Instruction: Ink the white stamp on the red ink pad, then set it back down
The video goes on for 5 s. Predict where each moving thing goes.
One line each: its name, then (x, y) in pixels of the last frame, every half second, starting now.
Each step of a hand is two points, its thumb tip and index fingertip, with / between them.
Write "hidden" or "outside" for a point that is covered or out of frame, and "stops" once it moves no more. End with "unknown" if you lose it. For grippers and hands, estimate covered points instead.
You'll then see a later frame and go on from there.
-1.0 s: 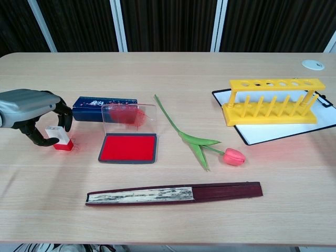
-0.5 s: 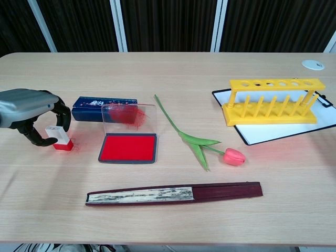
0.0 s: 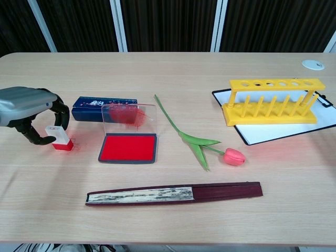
white stamp with red base: (59, 138) (59, 138) (59, 138) (63, 132) (76, 129) (100, 132) (117, 138) (120, 140) (119, 133) (115, 138) (109, 134)
five-fingered robot hand: (54, 139)/(64, 129) (55, 139)/(65, 130) (56, 139)/(65, 131) (60, 133)/(68, 125) (73, 130)/(81, 122) (99, 133)/(106, 125) (116, 139)/(124, 130) (120, 141)/(127, 132) (119, 134)/(127, 126) (115, 138)/(122, 130) (109, 135)/(116, 126)

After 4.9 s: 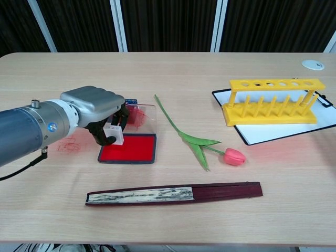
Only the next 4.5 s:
white stamp with red base: (114, 138) (88, 116) (63, 127) (62, 136) stops
five-fingered robot hand: (114, 139)/(121, 131) (87, 117)/(95, 108) (62, 127)/(70, 119) (60, 136)/(69, 127) (63, 136)/(71, 128) (64, 137)/(72, 129) (63, 137)/(71, 129) (63, 137)/(71, 129) (61, 141)/(75, 124) (57, 142)/(82, 107)

